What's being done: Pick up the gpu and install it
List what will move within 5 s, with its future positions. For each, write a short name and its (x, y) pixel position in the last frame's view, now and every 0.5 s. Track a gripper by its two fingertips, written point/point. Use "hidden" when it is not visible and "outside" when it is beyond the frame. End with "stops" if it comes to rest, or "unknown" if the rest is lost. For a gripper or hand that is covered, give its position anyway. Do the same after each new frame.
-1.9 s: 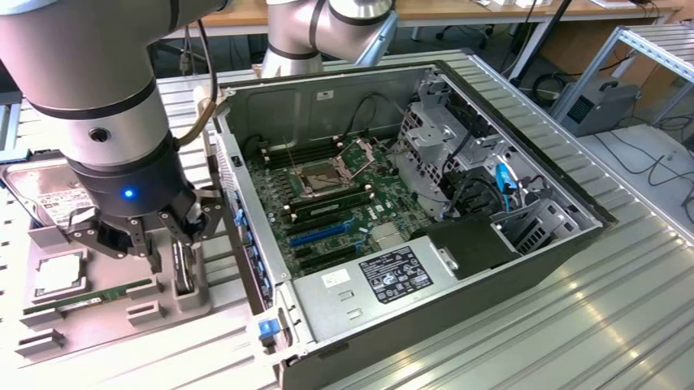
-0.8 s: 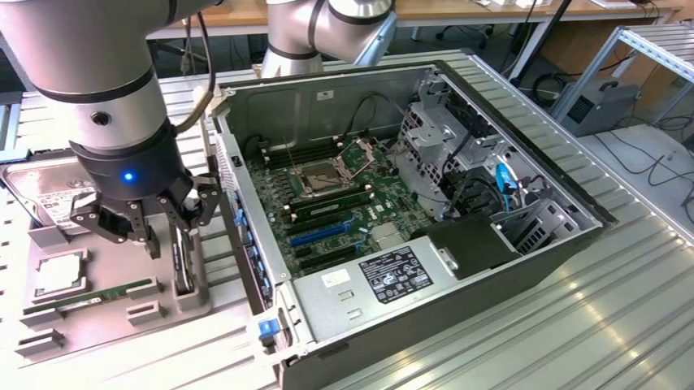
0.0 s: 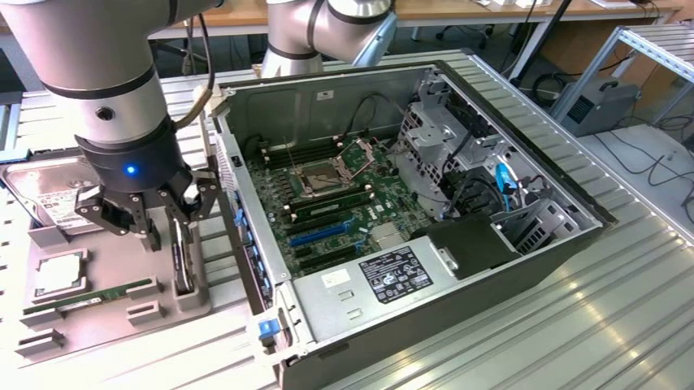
gripper: (189, 239)/(160, 245) (189, 235)/(160, 241) (188, 229)/(160, 235) (188, 228)/(161, 233) (188, 229)/(161, 235) (189, 232)/(162, 238) (190, 233)/(163, 239) (190, 234)/(164, 240) (188, 235)/(166, 240) (184, 236)/(171, 239) (182, 228)/(168, 231)

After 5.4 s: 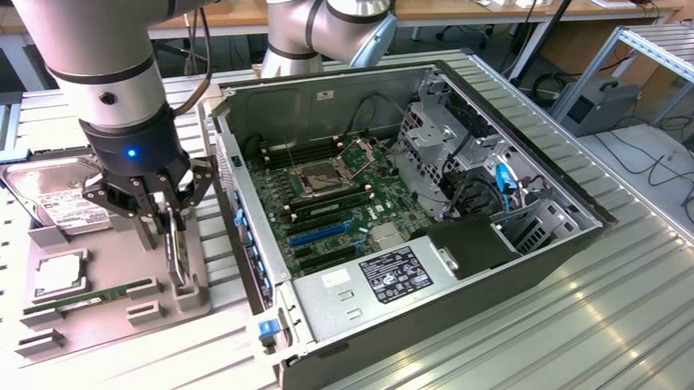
graphics card: (177, 244) (176, 242) (175, 239) (174, 238) (173, 236) (173, 235) (172, 233) (172, 232) stops
gripper: (181, 226)/(167, 229) (180, 224)/(166, 227) (179, 221)/(165, 224) (179, 219)/(164, 222) (178, 218)/(164, 220) (177, 216)/(163, 219) (177, 214)/(162, 217) (176, 212)/(161, 215) (176, 211)/(161, 214) stops

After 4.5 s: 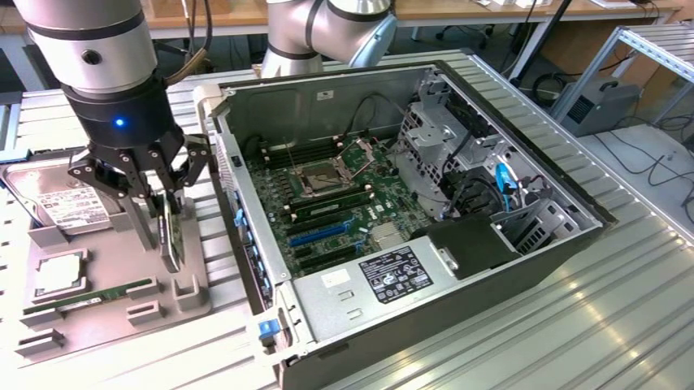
graphics card: (170, 229) (170, 227) (169, 226) (168, 224) (167, 223) (167, 221) (167, 219) (166, 216) (165, 215) stops
gripper: (175, 209)/(160, 212) (174, 207)/(159, 210) (174, 205)/(158, 208) (173, 203)/(158, 206) (172, 201)/(157, 204) (172, 199)/(156, 202) (171, 197)/(155, 200) (170, 195)/(154, 197) (169, 192)/(153, 195) stops

